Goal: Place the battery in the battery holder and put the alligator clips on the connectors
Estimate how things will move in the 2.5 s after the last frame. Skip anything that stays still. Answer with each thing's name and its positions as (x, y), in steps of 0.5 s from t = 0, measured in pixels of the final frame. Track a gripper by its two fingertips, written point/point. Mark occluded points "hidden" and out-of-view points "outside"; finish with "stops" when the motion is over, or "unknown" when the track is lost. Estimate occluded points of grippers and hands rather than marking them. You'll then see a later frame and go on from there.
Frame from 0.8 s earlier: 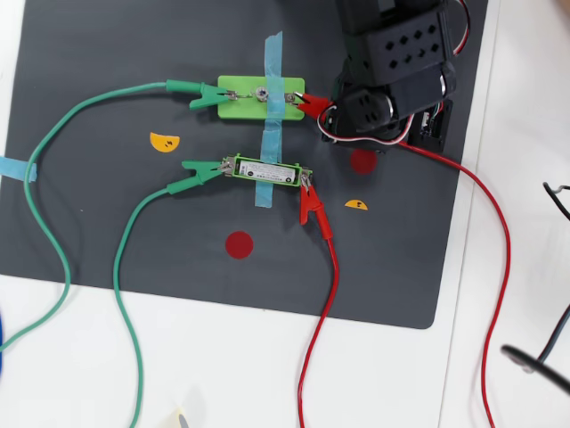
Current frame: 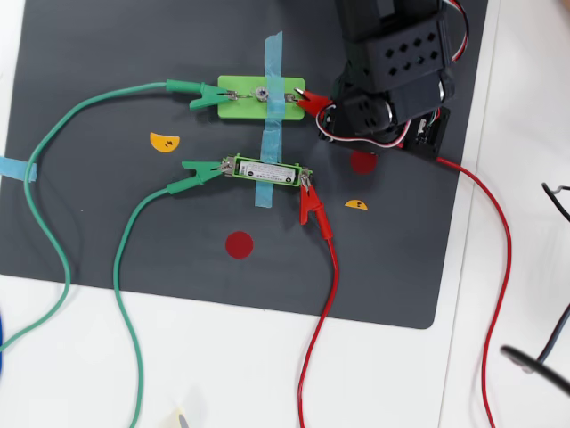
black gripper: (328, 123)/(338, 102) (326, 125)/(337, 101) (325, 127)/(337, 100) (320, 133)/(333, 104) (306, 153)/(317, 123) (291, 174)/(300, 142)

